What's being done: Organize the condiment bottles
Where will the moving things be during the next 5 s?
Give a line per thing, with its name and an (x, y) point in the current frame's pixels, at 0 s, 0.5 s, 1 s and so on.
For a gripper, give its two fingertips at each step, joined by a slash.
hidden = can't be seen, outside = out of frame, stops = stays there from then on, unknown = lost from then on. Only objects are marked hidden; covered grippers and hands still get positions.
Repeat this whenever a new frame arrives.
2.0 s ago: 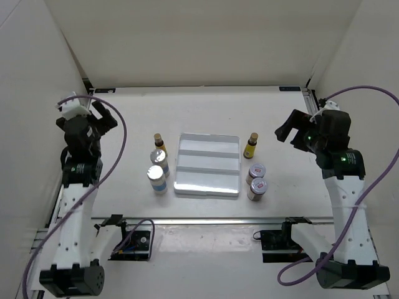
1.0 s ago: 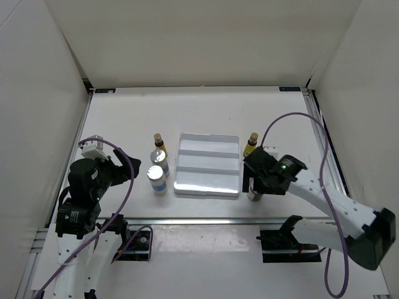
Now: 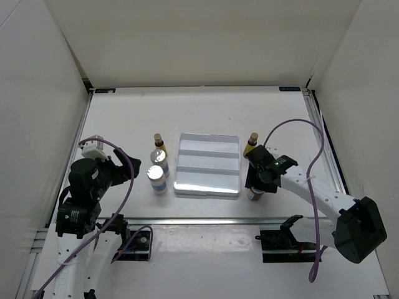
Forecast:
short spice jar with silver lid: (256, 189) (249, 182) (231, 179) (228, 179) (228, 179) (228, 179) (228, 179) (229, 180) stops
short spice jar with silver lid: hidden hidden (256, 174) (256, 174) (256, 174) (256, 174) (258, 173) hidden (206, 179) stops
robot's right gripper: (250, 187)/(265, 190) (242, 181)/(259, 181) (222, 178)/(238, 177) (218, 179)/(237, 178) (242, 156)/(266, 158) (250, 173)/(272, 176) (251, 171)/(266, 172) (211, 166)/(226, 160) (198, 182)/(211, 174) (196, 160)/(219, 152) (246, 141)/(269, 142)

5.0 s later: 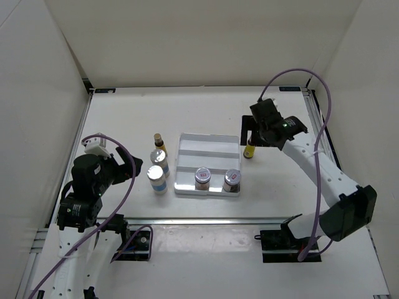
small yellow-label bottle: (251, 146) (251, 146) (249, 144) (245, 140) (233, 141) (226, 154) (229, 157) stops
small yellow-label bottle: (160, 146) (160, 146) (160, 146) (160, 146) (160, 146) (160, 146) (160, 146) (160, 146) (160, 145) (160, 141) (168, 129)
robot's left gripper: (121, 166)/(141, 160) (122, 166)/(142, 160) (123, 166)/(142, 160) (123, 166)/(143, 160) (123, 166)/(143, 160) (123, 166)/(143, 160) (124, 163)/(144, 158) (141, 142)/(159, 139) (146, 140)/(164, 138) (153, 136)/(159, 135) (161, 115)/(168, 115)
robot's right gripper: (246, 141)/(269, 142) (245, 140)/(265, 141) (247, 139)/(258, 139) (249, 135)/(256, 135) (230, 129)/(237, 128) (220, 146)/(226, 144) (215, 134)/(238, 132) (249, 131)/(275, 130) (260, 158)/(284, 154) (265, 165)/(289, 160) (271, 169)/(294, 165)

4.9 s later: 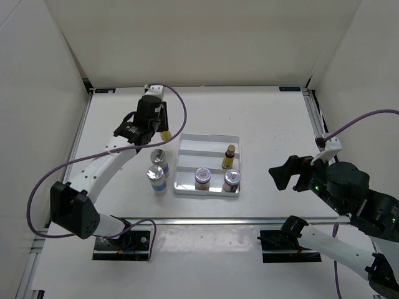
small yellow-label bottle: (163, 129) (197, 131) (204, 151) stops
tall white shaker with blue label: (160, 163) (160, 163) (160, 163) (160, 163) (160, 163) (160, 163) (164, 159) (180, 111) (194, 133) stops
robot's left gripper: (158, 120)/(166, 120) (193, 123)/(200, 126) (203, 141)/(210, 144) (195, 141)/(215, 147) (154, 132)/(179, 133) (144, 160)/(166, 158) (154, 157)/(169, 156) (169, 109)/(184, 108) (184, 129)/(199, 131) (181, 130)/(201, 133) (147, 127)/(171, 127)
robot's right gripper: (270, 168)/(294, 165) (280, 179)/(304, 176) (288, 184)/(311, 183) (290, 187)/(313, 185) (286, 186)/(310, 185) (281, 187)/(304, 187) (282, 188)/(305, 187) stops

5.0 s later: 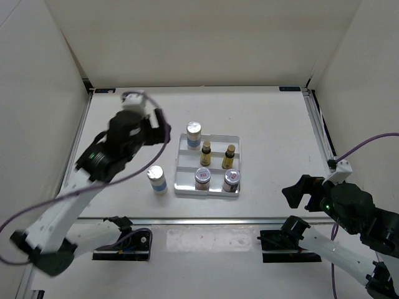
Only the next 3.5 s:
tall white shaker with blue label: (158, 179) (158, 179) (159, 178) (177, 110) (221, 122) (226, 131) (226, 136) (226, 137)
robot's left gripper: (147, 127)/(170, 127) (142, 180)/(164, 177) (151, 174)/(165, 172) (163, 109)/(181, 108) (216, 115)/(230, 120) (219, 124)/(233, 129) (220, 130)/(235, 136) (206, 109)/(227, 116)

